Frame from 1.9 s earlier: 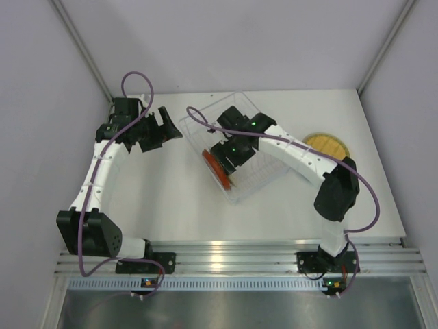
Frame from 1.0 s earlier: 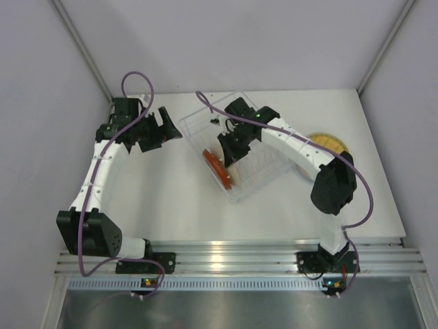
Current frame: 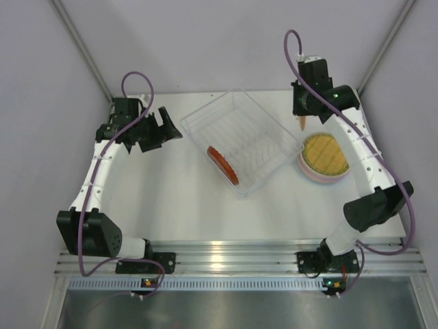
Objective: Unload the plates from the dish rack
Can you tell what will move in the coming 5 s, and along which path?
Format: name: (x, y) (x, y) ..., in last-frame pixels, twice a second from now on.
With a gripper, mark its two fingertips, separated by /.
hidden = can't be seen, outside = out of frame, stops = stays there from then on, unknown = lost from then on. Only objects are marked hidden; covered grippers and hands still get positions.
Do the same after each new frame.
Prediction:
tan woven plate: (302, 108) (322, 134) (331, 147) (333, 150) stops
red scalloped plate: (223, 165) (223, 165) (223, 165) (223, 165) (223, 165) (223, 165) (222, 159) (242, 132) (299, 120) (336, 137) (335, 143)
robot's right gripper: (299, 109)/(299, 109) (328, 143)/(328, 143) (316, 149)/(326, 147) (268, 133)/(285, 130) (222, 168)/(233, 160) (221, 171)/(225, 168) (221, 165)/(222, 165) (232, 131)/(232, 131) (291, 97)/(291, 97) (320, 138)/(321, 138) (300, 137)/(315, 138)

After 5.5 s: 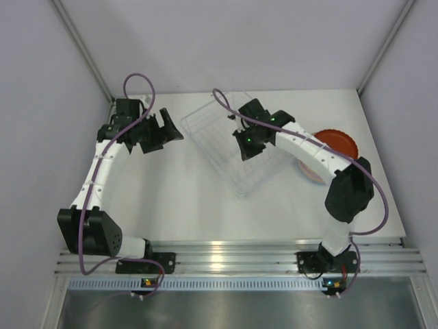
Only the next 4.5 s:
white wire dish rack: (242, 143) (240, 144) (240, 145) (240, 145) (234, 151) (230, 156) stops
robot's left gripper: (163, 146)/(182, 137) (161, 160)/(180, 151) (161, 164)/(180, 154) (161, 164)/(180, 154) (161, 163)/(180, 154) (152, 160)/(173, 150) (161, 145)/(180, 136) (182, 127)/(198, 122) (194, 120)/(207, 118) (208, 123)/(217, 126)
robot's right gripper: (243, 159)/(243, 159) (224, 178)/(224, 178) (220, 178)/(220, 178) (238, 182)/(238, 182) (216, 197)/(216, 197) (196, 198)/(196, 198) (254, 131)/(255, 130) (283, 127)/(308, 127) (290, 125)/(316, 125) (289, 126)/(315, 125)

